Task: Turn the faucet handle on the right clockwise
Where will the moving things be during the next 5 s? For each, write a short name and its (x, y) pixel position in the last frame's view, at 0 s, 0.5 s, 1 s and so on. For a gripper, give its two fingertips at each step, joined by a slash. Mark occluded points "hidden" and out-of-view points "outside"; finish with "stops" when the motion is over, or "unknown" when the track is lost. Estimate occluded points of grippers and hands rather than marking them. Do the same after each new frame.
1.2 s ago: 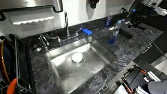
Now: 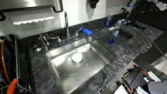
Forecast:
black robot gripper: (123, 19)/(126, 25) (117, 21)/(123, 27) (112, 23)/(119, 29) (106, 26)/(115, 31) (98, 25)/(107, 31) (92, 23)/(99, 31) (89, 23)/(96, 30) (86, 23)/(94, 30) (84, 23)/(92, 30) (83, 24)/(90, 29) (82, 24)/(89, 29)

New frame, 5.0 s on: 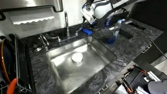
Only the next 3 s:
black robot gripper: (82, 24)/(89, 29) (82, 25)/(88, 30) (82, 26)/(88, 30) (82, 26)/(88, 30) (83, 27)/(89, 31) (84, 28)/(88, 29) (84, 28)/(86, 28)

